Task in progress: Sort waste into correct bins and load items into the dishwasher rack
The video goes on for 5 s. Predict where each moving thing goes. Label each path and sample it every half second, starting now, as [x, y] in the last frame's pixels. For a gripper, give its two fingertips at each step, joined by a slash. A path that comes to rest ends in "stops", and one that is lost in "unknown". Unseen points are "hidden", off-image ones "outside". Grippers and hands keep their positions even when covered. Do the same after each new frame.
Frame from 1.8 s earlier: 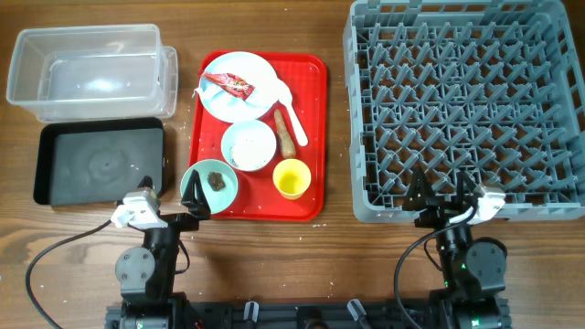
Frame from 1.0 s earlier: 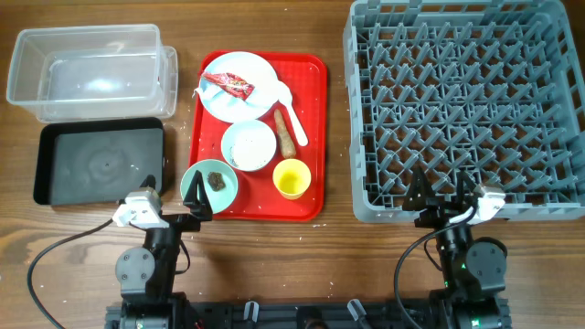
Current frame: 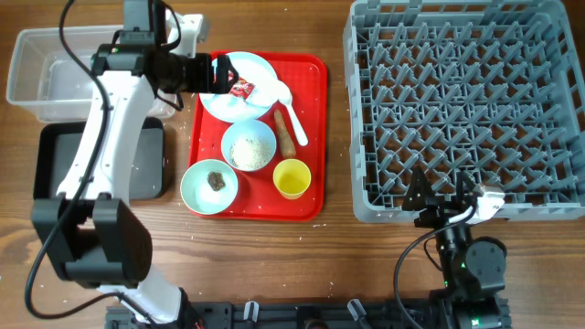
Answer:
red wrapper: [229, 85] [226, 90] [218, 88] [175, 78] [120, 79] [113, 84] stops
white napkin: [239, 90] [248, 89] [248, 78] [197, 54] [133, 53] [132, 73] stops
robot's left gripper: [197, 75]/[237, 77] [217, 79]/[253, 88] [237, 89]/[237, 89] [197, 29]/[197, 29] [96, 74]/[119, 65] [82, 70]/[127, 53] [166, 62]/[213, 57] [202, 74]/[248, 74] [208, 60]/[253, 60] [213, 72]/[258, 64] [258, 111]/[298, 107]
robot's right gripper: [418, 167]/[459, 172] [418, 167]/[459, 172] [418, 167]/[459, 172] [418, 167]/[459, 172] [418, 167]/[459, 172] [418, 167]/[459, 172] [418, 167]/[459, 172] [418, 167]/[459, 172] [418, 167]/[459, 172] [404, 169]/[446, 162] [394, 85]/[442, 81]

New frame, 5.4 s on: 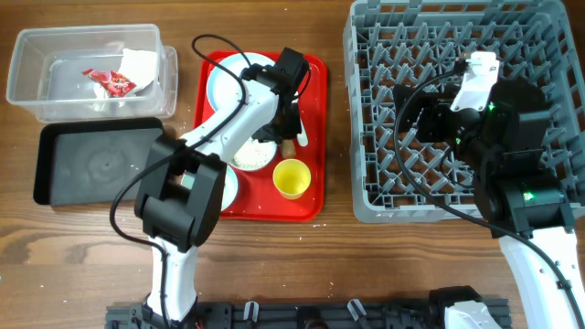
light blue bowl: [249, 145] [218, 140] [147, 143] [98, 138] [110, 121] [205, 135] [253, 147] stops
mint green bowl: [209, 186] [209, 186] [209, 186] [209, 186] [209, 186] [209, 186] [208, 188] [193, 177] [168, 158] [143, 138] [168, 156]
white rice: [249, 152] [217, 146] [144, 149] [101, 164] [93, 170] stops
brown food lump: hidden hidden [216, 181] [216, 181] [216, 181] [216, 181] hidden hidden hidden [123, 186] [123, 186]
robot's left gripper: [272, 136]/[287, 134] [278, 136]/[278, 136] [169, 109]/[170, 109] [80, 123]/[80, 123] [59, 113]/[59, 113] [280, 148]/[281, 148] [224, 192]/[251, 192] [200, 138]/[200, 138] [109, 123]/[109, 123] [95, 112]/[95, 112] [202, 145]/[202, 145]

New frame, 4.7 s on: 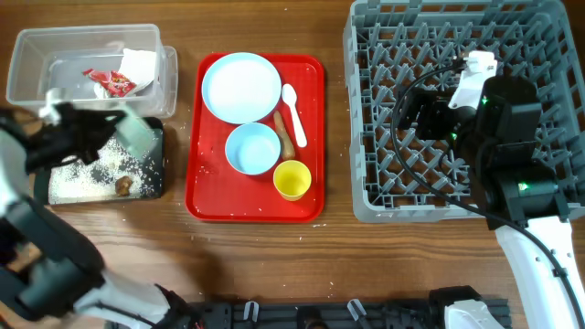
mint green bowl: [133, 131] [190, 173] [216, 190] stops
yellow cup: [292, 180] [292, 180] [292, 180] [294, 180] [304, 175] [296, 120] [293, 107] [297, 109] [296, 111] [309, 103] [338, 127]
robot's left gripper: [126, 114]/[126, 114] [229, 168]/[230, 168] [224, 182]/[250, 178] [265, 170]/[290, 173] [289, 175]/[289, 175] [280, 118]/[280, 118] [280, 117]/[280, 117] [285, 119]/[285, 119] stops
robot's right gripper: [399, 88]/[448, 90] [398, 90]/[447, 92] [398, 94]/[447, 96] [398, 95]/[447, 98] [392, 92]/[440, 92] [333, 98]/[351, 82] [322, 119]/[327, 93] [297, 126]/[303, 98] [297, 121]/[302, 100] [307, 113]/[311, 92] [341, 104]/[353, 96]

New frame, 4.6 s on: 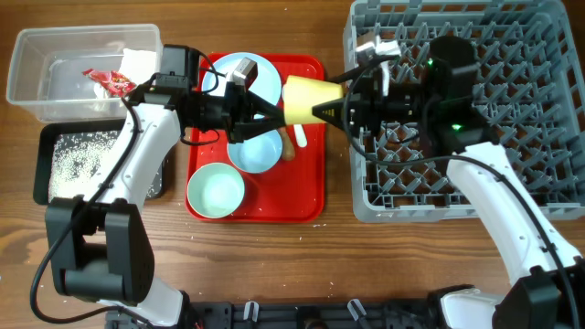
light blue bowl: [254, 147] [254, 147] [254, 147] [254, 147] [254, 147] [254, 147] [254, 147] [254, 147] [249, 156] [277, 63] [413, 16]
yellow cup: [313, 101] [345, 133] [377, 166] [391, 187] [387, 191] stops
robot's left gripper: [287, 120]/[287, 117] [285, 121]/[286, 117] [245, 122]/[250, 120] [243, 122]/[249, 119] [242, 132]/[247, 129] [211, 136]/[218, 133] [166, 136]/[177, 130] [137, 144]/[165, 125] [131, 149]/[172, 122] stops
robot's right gripper: [315, 109]/[319, 90] [350, 108]/[367, 101] [397, 159]/[426, 161] [378, 175]/[416, 177] [351, 115]/[390, 112] [305, 121]/[343, 112] [277, 132]/[308, 126] [265, 162]/[283, 160] [273, 162]/[275, 162] [311, 61]/[311, 61] [424, 5]/[424, 5]

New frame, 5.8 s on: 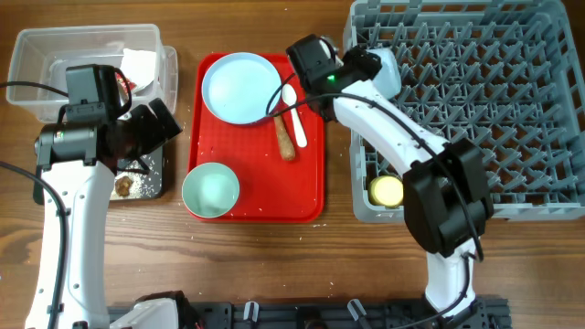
mint green bowl: [211, 190] [211, 190] [212, 189] hidden hidden [469, 38] [452, 46] hidden hidden [420, 80] [420, 80]
robot's left gripper: [131, 150]/[172, 122] [131, 150]/[172, 122] [125, 140]/[167, 112] [78, 143]/[117, 106] stops
robot's right gripper: [364, 80]/[378, 57] [271, 96]/[304, 74] [224, 169]/[243, 162] [238, 171]/[238, 170] [417, 35]/[418, 35] [474, 30]/[475, 30] [464, 41]/[464, 41] [407, 74]/[430, 47] [311, 58]/[353, 39] [252, 101]/[271, 100] [268, 106]/[278, 107]

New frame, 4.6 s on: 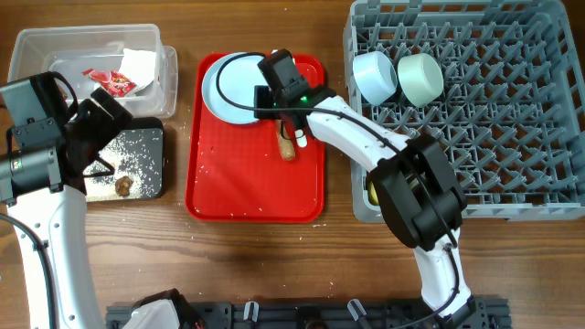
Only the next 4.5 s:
light blue plate: [241, 88] [239, 92] [239, 60] [338, 63] [437, 65] [480, 58] stops
white plastic spoon: [294, 114] [294, 114] [294, 114] [294, 114] [294, 114] [294, 114] [294, 114] [320, 112] [362, 109] [404, 106]
robot's right gripper: [256, 100]/[275, 100] [270, 107]/[276, 107] [284, 55]/[285, 55] [525, 0]/[526, 0] [531, 23]/[531, 22] [461, 33]/[510, 4] [297, 53]/[338, 39] [290, 113]/[308, 101] [298, 112]/[300, 110] [393, 78]/[396, 79]

